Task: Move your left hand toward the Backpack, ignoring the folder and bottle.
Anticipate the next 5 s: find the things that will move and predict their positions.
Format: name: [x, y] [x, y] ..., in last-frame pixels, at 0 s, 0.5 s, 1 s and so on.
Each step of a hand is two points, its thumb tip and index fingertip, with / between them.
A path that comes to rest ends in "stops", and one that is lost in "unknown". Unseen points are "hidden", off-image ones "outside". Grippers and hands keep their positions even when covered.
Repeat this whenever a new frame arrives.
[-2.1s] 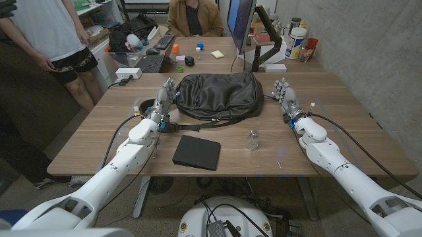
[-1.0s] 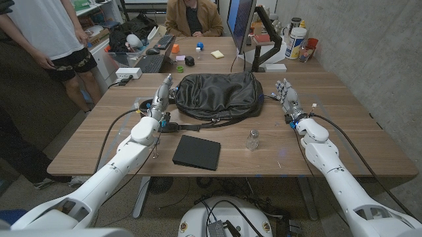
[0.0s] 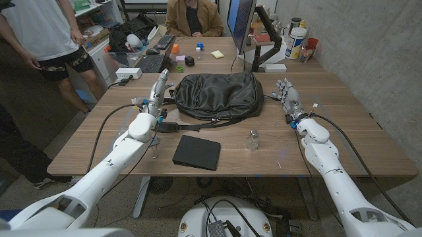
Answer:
left robot hand: [172, 84]/[166, 69] [171, 80]/[167, 65] [170, 76]/[167, 60] [169, 72]/[167, 57] [169, 59]/[166, 54] [170, 54]/[165, 51] [172, 50]/[167, 46] [174, 47]/[169, 42] [176, 44]/[171, 38] [178, 41]/[172, 35] [180, 39]/[174, 32]

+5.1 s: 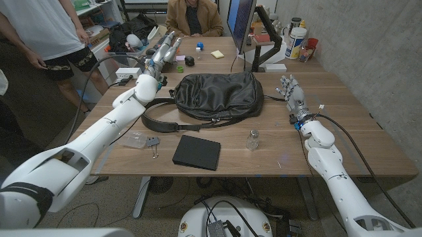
left robot hand: [181, 38]/[174, 32] [183, 36]/[177, 28] [187, 33]/[181, 24] [190, 32]/[185, 22] [194, 30]/[190, 20] [198, 31]/[194, 20] [202, 31]/[199, 19] [206, 33]/[203, 20] [209, 35]/[207, 23] [210, 38]/[209, 26] [211, 42]/[209, 30]

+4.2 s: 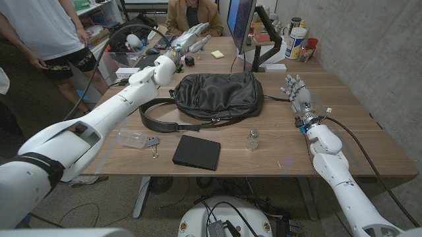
left robot hand: [210, 36]/[208, 24] [211, 40]/[209, 28] [211, 43]/[209, 31] [211, 47]/[210, 35] [212, 49]/[211, 38] [213, 53]/[213, 42] [214, 56]/[214, 45] [214, 59]/[214, 48] [213, 62]/[213, 51] [213, 65]/[213, 55] [212, 68]/[213, 58]

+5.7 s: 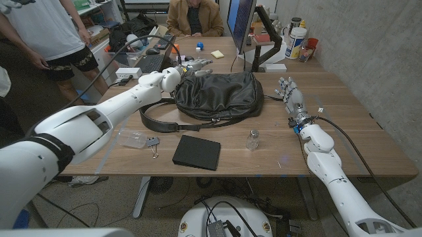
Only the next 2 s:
left robot hand: [212, 70]/[212, 61] [212, 73]/[214, 64] [211, 76]/[214, 66] [212, 79]/[214, 70] [212, 80]/[214, 72]

